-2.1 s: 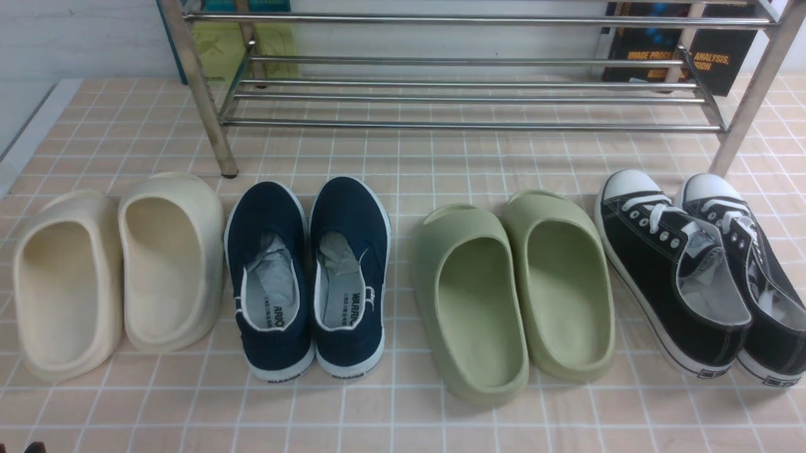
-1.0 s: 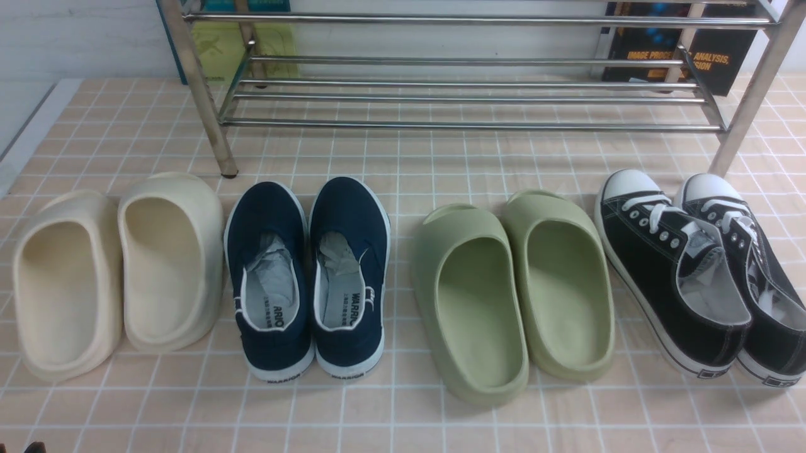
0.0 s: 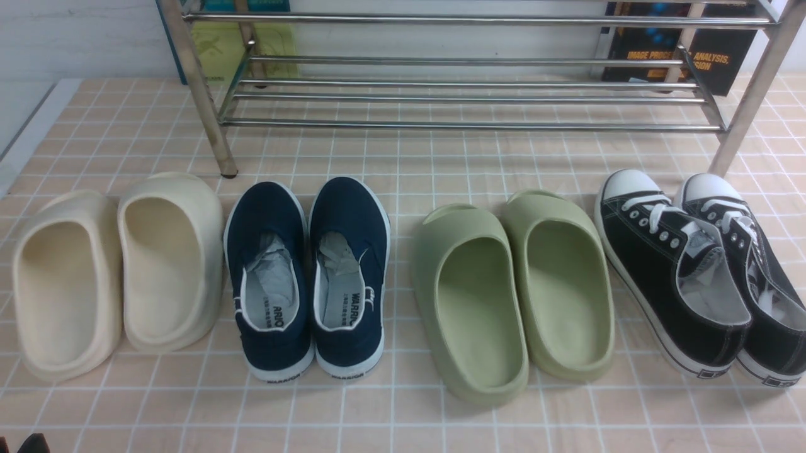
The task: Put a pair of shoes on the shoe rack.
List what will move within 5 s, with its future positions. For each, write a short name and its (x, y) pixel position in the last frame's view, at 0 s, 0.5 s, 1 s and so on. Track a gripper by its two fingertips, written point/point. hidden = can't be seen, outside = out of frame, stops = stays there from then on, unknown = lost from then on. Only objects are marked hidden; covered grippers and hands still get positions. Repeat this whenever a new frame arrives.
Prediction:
navy slip-on shoe: (270, 279) (270, 279) (270, 279) (270, 279) (270, 279) (270, 281) (266, 238) (277, 172) (297, 112) (307, 76) (309, 89)
robot's left gripper: outside/(34, 447) (32, 428)/(39, 409) (3, 400)/(9, 381) outside (192, 297)/(214, 298) (238, 317)/(291, 313) (244, 307)/(248, 307) (240, 185)/(244, 185) (286, 128)/(289, 127) (307, 84)/(317, 83) (255, 52)/(278, 53)

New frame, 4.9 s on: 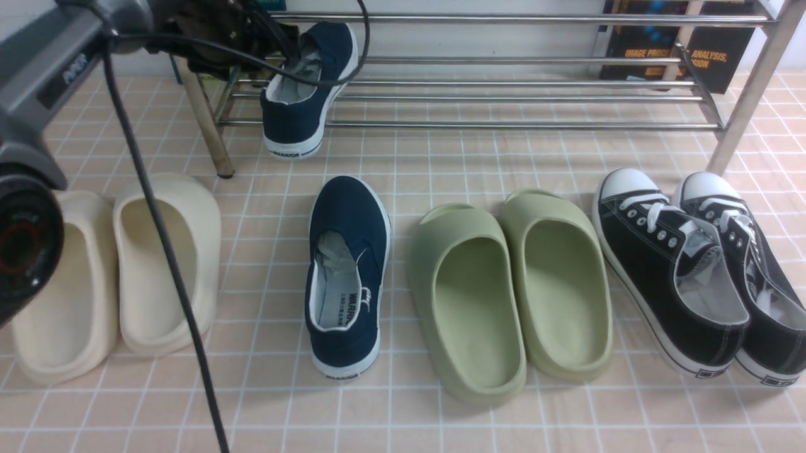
navy slip-on shoe: (309, 89) (311, 85) (316, 78) stops
navy slip-on shoe: (349, 276) (349, 276) (349, 276) (349, 276) (349, 276) (349, 276) (349, 276) (348, 278) (373, 194) (388, 141) (381, 96)
robot's left gripper: (271, 61)/(296, 60) (295, 157)/(296, 158) (327, 127)/(328, 127) (234, 43)/(237, 43) (184, 231)/(190, 231) (252, 294)/(258, 294) (303, 307)/(318, 310) (317, 315)/(356, 320) (348, 225)/(351, 225) (390, 163)/(392, 163) (383, 94)/(386, 92)

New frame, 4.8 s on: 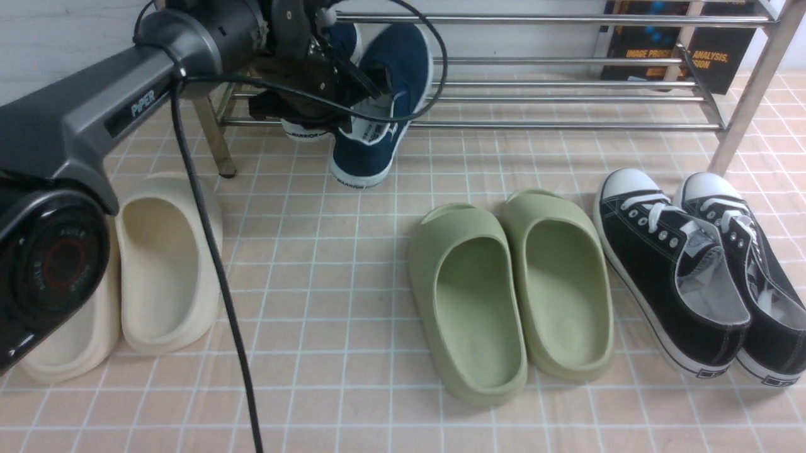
navy slip-on shoe: (382, 104) (379, 84) (379, 91) (380, 81) stops
robot's left gripper: (384, 117)/(386, 116) (381, 80)/(398, 74) (343, 91)/(372, 92) (405, 138)/(405, 138) (383, 86)/(383, 86) outside outside outside outside (19, 417)/(23, 417) outside

